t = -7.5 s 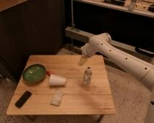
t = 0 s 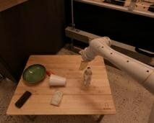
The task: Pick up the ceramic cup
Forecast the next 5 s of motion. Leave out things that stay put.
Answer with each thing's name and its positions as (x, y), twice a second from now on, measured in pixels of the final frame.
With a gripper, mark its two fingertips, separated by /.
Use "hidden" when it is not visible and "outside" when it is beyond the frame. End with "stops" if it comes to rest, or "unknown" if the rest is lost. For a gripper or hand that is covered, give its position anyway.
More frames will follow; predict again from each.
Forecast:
robot's right gripper: (79, 69)/(78, 54) (79, 69)/(78, 54) (79, 70)/(78, 55) (79, 72)/(77, 57) (79, 69)/(77, 61) (77, 67)/(76, 64) (75, 67)/(74, 64) (74, 68)/(73, 65) (74, 73)/(70, 63) (72, 80)/(67, 63) (69, 81)/(65, 65)

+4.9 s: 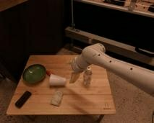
robot's right gripper: (69, 82)/(65, 65) (72, 80)/(68, 67) (70, 83)/(64, 63) (65, 89)/(62, 68) (62, 89)/(61, 68) (61, 86)/(59, 66) (61, 85)/(59, 65) (59, 84)/(58, 65) (59, 85)/(57, 66) (58, 86)/(57, 68) (58, 86)/(57, 68)

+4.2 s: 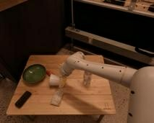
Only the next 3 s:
robot's right gripper: (58, 85)/(57, 67) (58, 86)/(57, 68) (58, 87)/(57, 69) (57, 88)/(57, 70) (56, 88)/(56, 71) (55, 88)/(54, 71) (54, 88)/(53, 71)

